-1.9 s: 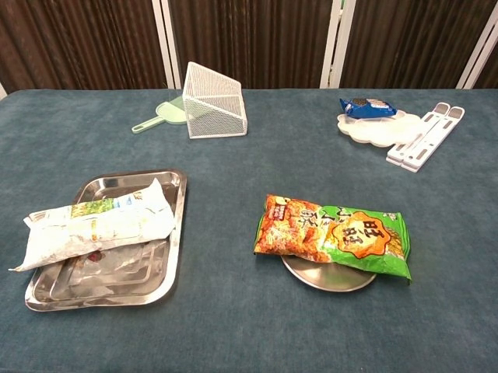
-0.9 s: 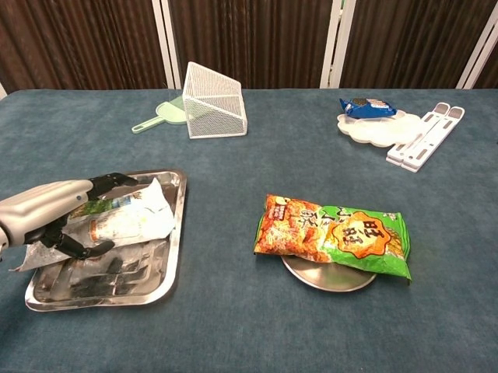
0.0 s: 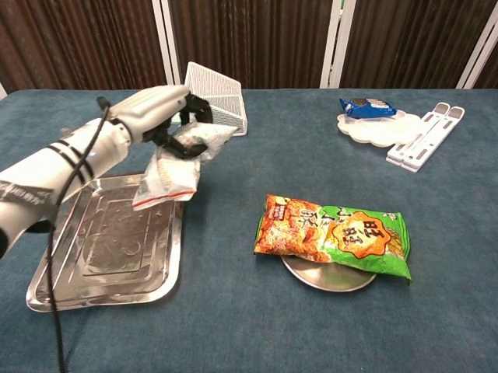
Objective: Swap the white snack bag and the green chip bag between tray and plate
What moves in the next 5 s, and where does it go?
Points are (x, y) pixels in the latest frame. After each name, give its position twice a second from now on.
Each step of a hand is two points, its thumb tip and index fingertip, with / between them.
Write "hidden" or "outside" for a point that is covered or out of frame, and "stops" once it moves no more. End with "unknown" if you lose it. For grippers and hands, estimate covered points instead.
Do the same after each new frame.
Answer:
white snack bag: (181, 162) (276, 164) (277, 165) (277, 165) (277, 165) (277, 165) (277, 165) (277, 165) (277, 165) (275, 165) (282, 162)
green chip bag: (332, 235) (332, 235) (332, 235) (332, 235) (332, 235) (334, 235) (280, 253) (242, 277) (251, 297) (258, 301) (258, 301)
left robot hand: (206, 147)/(209, 123) (290, 150)/(313, 108) (262, 145)/(287, 85) (134, 187)/(166, 115) (6, 243)/(29, 154) (0, 242)/(6, 149) outside outside outside outside outside
right robot hand: outside (496, 272)/(477, 163) (491, 275)/(461, 159) (437, 275)/(400, 165) (352, 266)/(326, 195) (342, 252)/(325, 214) (287, 268)/(272, 233) (271, 267)/(247, 205) (308, 214)/(277, 127) (287, 179)/(268, 112) (270, 171)/(260, 125)

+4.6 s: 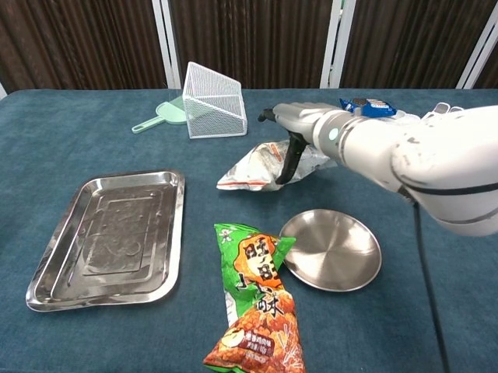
white snack bag: (275, 165) (284, 161) (322, 168) (345, 211) (350, 233) (356, 229) stops
green chip bag: (258, 301) (258, 301) (258, 301) (261, 302) (262, 304) (260, 305) (260, 305) (261, 303) (255, 306) (225, 315) (185, 239)
left robot hand: outside outside outside outside outside (20, 267)/(56, 172) (133, 317)/(209, 235) (223, 355)/(308, 287) (235, 343)/(299, 295) (232, 337)/(265, 305) (205, 251)/(226, 219)
right robot hand: (277, 183)/(258, 119) (269, 168)/(260, 127) (299, 174)/(289, 136) (324, 219)/(311, 178) (352, 228)/(326, 166) (387, 207)/(343, 117) outside outside outside outside outside

